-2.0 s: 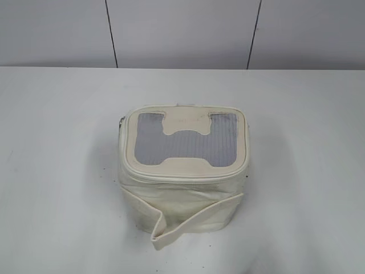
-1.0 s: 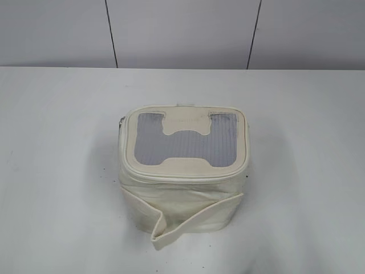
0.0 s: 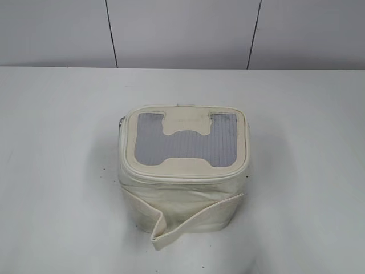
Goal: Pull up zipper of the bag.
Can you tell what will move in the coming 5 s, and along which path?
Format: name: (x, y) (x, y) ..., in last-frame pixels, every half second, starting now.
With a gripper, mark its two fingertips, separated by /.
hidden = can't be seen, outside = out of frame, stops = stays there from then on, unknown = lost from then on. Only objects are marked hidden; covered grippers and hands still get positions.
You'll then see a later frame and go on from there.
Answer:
robot's left gripper: outside outside outside (27, 100)/(44, 94) (52, 95)/(66, 88) (81, 105)/(95, 101) (86, 108)/(100, 104) (83, 110)/(98, 108) (78, 115)/(94, 116) (83, 114)/(94, 125) (100, 117)/(106, 136)
robot's right gripper: outside outside (302, 26)/(321, 9) (190, 21)/(201, 10) (153, 71)/(163, 59) (150, 104)/(160, 94) (147, 116)/(157, 106) (150, 114)/(151, 113) stops

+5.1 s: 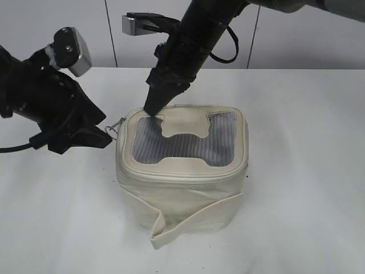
cream zippered bag with mesh lid: (182, 169) (182, 169) (182, 169) (182, 169) (180, 169) (181, 169) (182, 169) (186, 168) (192, 168) (196, 167) (195, 167)
robot's left gripper: (101, 120)/(106, 141) (101, 114)/(106, 135) (108, 120)/(110, 132) (112, 137)/(112, 137) (103, 136)/(103, 136) (89, 152)/(89, 152) (88, 174)/(88, 174) (157, 191)/(157, 191) (216, 186)/(216, 186) (226, 177)/(226, 177) (226, 180)/(228, 184)

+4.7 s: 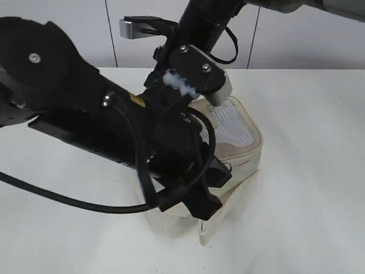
cream zippered bag with mesh lid: (196, 167) (194, 167) (193, 167) (192, 167) (192, 167) (192, 169) (194, 172) (197, 174) stops
robot's left gripper: (227, 179)/(227, 179) (223, 170)/(234, 186) (181, 120)/(196, 136) (172, 73)/(186, 81) (206, 75)/(218, 83) (214, 97)/(226, 105) (222, 115)/(225, 116) (232, 117)/(235, 119) stops
robot's right gripper: (152, 113)/(154, 112) (149, 114)/(157, 110) (170, 90)/(184, 83) (240, 57)/(255, 54) (273, 90)/(288, 89) (273, 91)/(287, 90) (272, 91)/(286, 90) (289, 86)/(302, 85) (299, 125)/(309, 125) (291, 127)/(302, 126) (301, 135)/(313, 133)

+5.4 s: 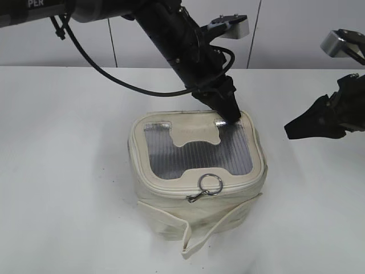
cream zippered bag with mesh lid: (197, 175) (198, 175) (202, 177) stops
robot's left gripper: (232, 118)/(235, 119) (232, 118)/(235, 119) (248, 127)/(250, 129) (247, 128)/(249, 130) stops
robot's right gripper: (289, 131)/(299, 128) (275, 144)/(285, 138) (282, 143)/(294, 136) (282, 164)/(293, 158) (273, 160)/(286, 153) (264, 161)/(275, 153) (258, 156)/(263, 153) (266, 156)/(266, 156) (273, 163)/(275, 162) (266, 167)/(278, 162) (261, 148)/(270, 143)

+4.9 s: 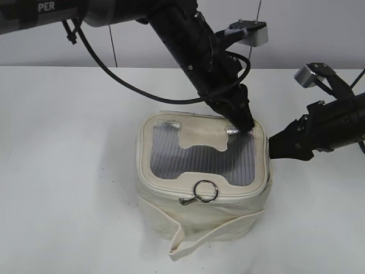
robot's right gripper: (261, 151)/(271, 145) (254, 147)/(259, 144) (259, 151)/(259, 151) (276, 156)/(276, 156) (275, 161)/(275, 161) (266, 157)/(266, 156) (256, 151)/(266, 148) (247, 147)/(252, 145) (257, 147)/(257, 147) (275, 152)/(275, 152) (291, 172)/(291, 172)

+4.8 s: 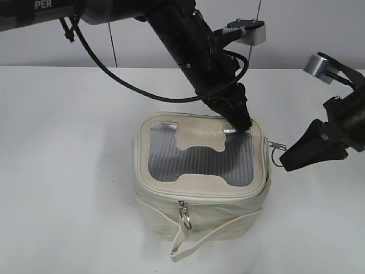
robot's left gripper: (242, 125)/(244, 127) (243, 127)/(245, 129) (242, 128)/(245, 129) (242, 127)/(245, 129) (242, 126)/(244, 128) (223, 89)/(231, 96) (163, 56)/(173, 64) (65, 7)/(80, 10) outside outside outside
robot's right gripper: (285, 164)/(285, 164) (298, 198)/(298, 198) (246, 241)/(246, 241) (168, 231)/(168, 231) (190, 228)/(209, 216) (258, 171)/(293, 157) (332, 130)/outside outside outside outside outside

